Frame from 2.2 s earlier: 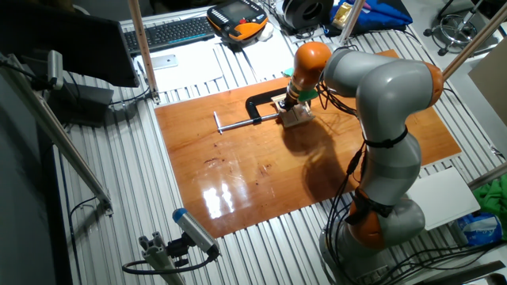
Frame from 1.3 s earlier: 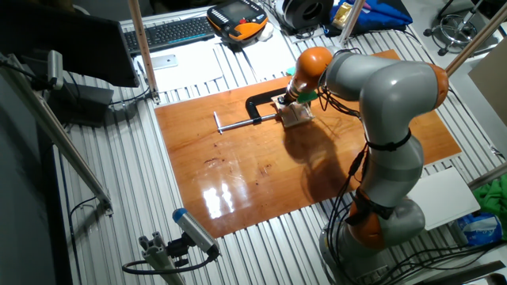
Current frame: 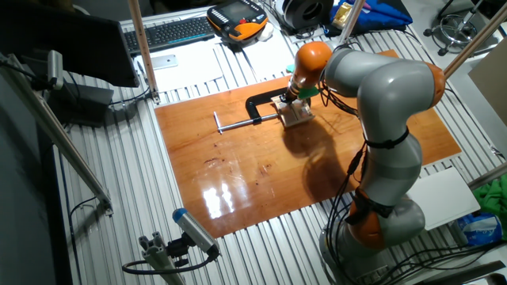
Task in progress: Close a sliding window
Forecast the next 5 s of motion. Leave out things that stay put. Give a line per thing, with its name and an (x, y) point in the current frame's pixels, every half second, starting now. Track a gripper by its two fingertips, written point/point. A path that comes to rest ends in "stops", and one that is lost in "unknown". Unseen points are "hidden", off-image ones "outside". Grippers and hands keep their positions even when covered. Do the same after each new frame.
gripper: (288, 102)/(288, 102) (288, 102)/(288, 102) (288, 102)/(288, 102) (288, 102)/(288, 102) (288, 102)/(288, 102) (289, 102)/(289, 102) (290, 102)/(290, 102) (289, 102)/(289, 102) (290, 101)/(290, 101) (292, 99)/(292, 99) (298, 94)/(298, 94)

